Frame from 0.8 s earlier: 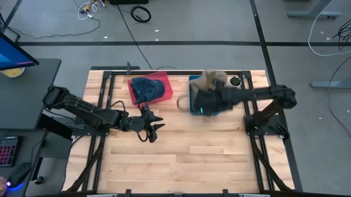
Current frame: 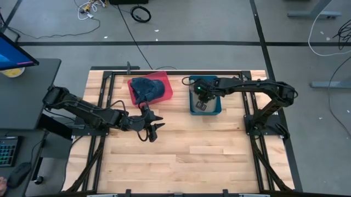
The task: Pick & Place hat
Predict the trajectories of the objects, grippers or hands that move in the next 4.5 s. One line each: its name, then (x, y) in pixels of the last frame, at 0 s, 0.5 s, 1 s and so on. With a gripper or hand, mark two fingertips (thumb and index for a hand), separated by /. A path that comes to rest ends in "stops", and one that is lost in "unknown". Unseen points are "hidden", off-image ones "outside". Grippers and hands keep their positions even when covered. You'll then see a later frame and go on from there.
human hand: (1, 178)/(7, 180) (2, 173)/(11, 174) (3, 173)/(18, 165) (3, 172)/(16, 166) (2, 172)/(15, 166) (2, 172)/(16, 166) (3, 172)/(17, 166) (3, 174)/(19, 164) stops
robot's left gripper: (163, 119)/(165, 124) (163, 119)/(165, 123) (153, 109)/(154, 114) (139, 106)/(140, 111) (131, 102)/(132, 107) (135, 107)/(135, 112) (134, 112)/(134, 117) (136, 115)/(136, 120) stops
robot's right gripper: (200, 98)/(201, 97) (201, 101)/(203, 96) (205, 95)/(208, 89) (212, 107)/(213, 100) (221, 110)/(221, 103) (220, 115)/(220, 108) (220, 117)/(220, 112) stops

